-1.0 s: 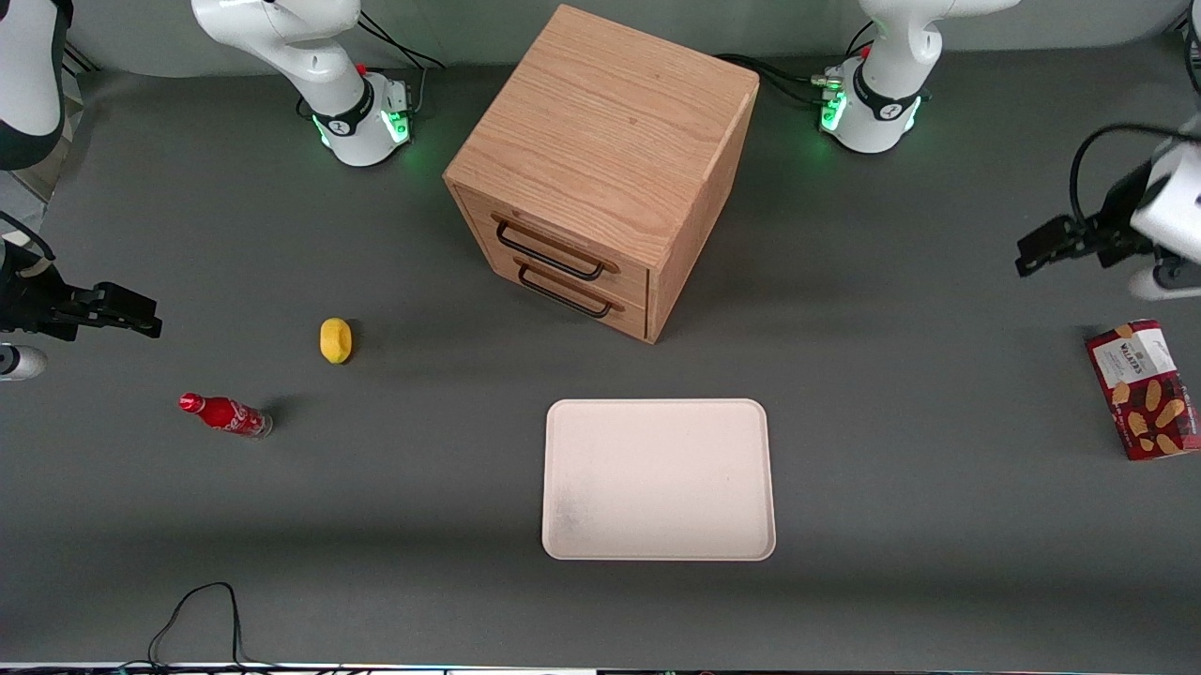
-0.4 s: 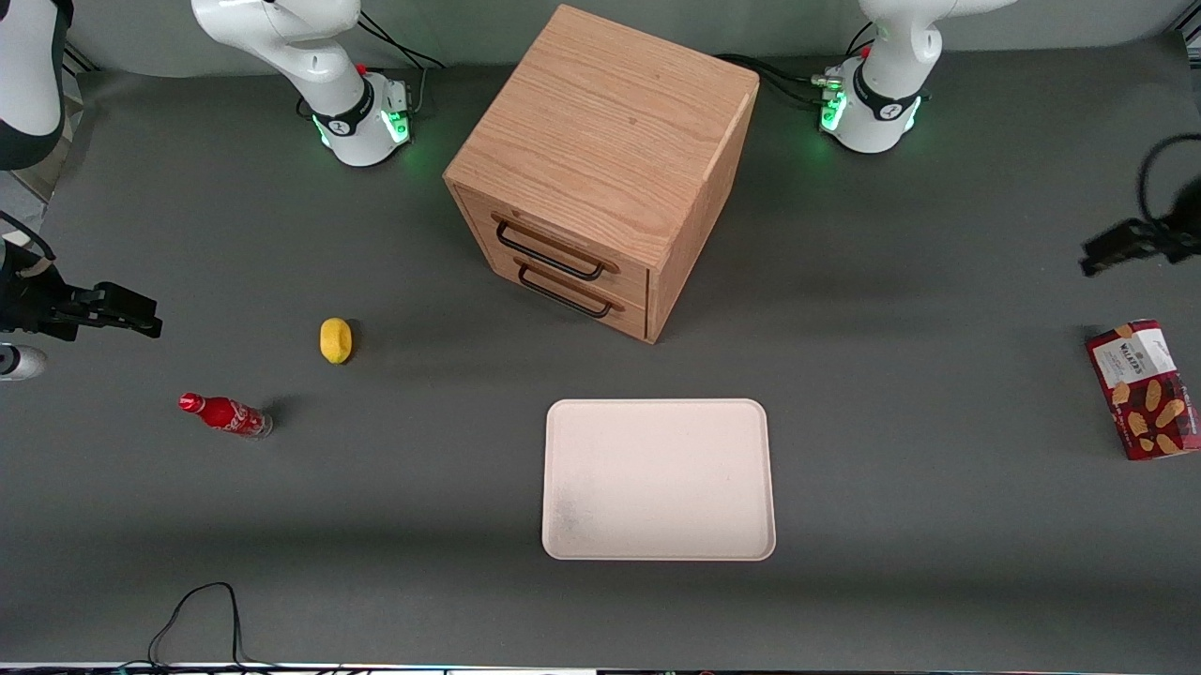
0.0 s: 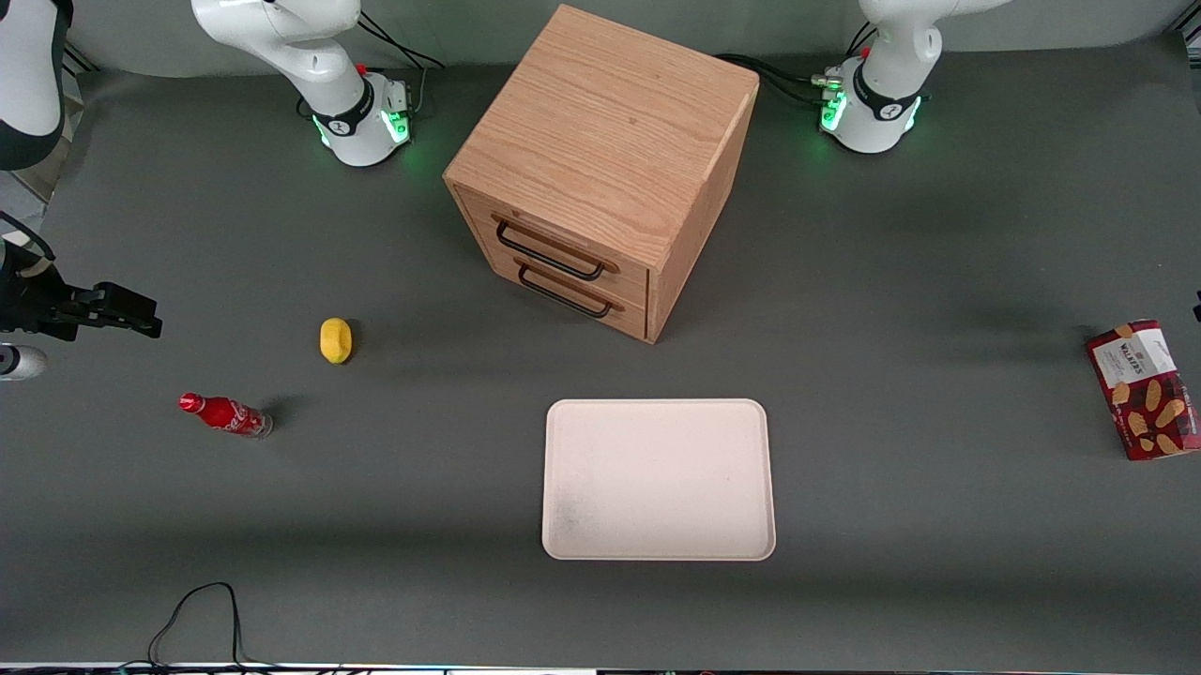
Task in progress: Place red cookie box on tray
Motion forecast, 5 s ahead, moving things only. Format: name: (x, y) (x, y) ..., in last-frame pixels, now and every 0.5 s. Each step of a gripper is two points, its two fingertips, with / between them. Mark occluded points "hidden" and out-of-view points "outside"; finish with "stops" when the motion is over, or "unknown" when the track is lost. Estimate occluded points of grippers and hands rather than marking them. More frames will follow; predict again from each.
red cookie box: (1143, 390) (1143, 390) (1144, 390) (1157, 396) (1131, 388) (954, 424) (797, 457) (757, 469) stops
gripper: (1199, 314)/outside (1160, 362)/outside (1134, 380)/(1169, 374) (1158, 391)/(1162, 390) (1127, 378)/(1131, 379) (951, 412)/(954, 413) (785, 448)/(789, 448) (755, 467)/(758, 467) (752, 479)/(798, 477) (963, 367)/(1033, 360) (1036, 257)/(1109, 254)

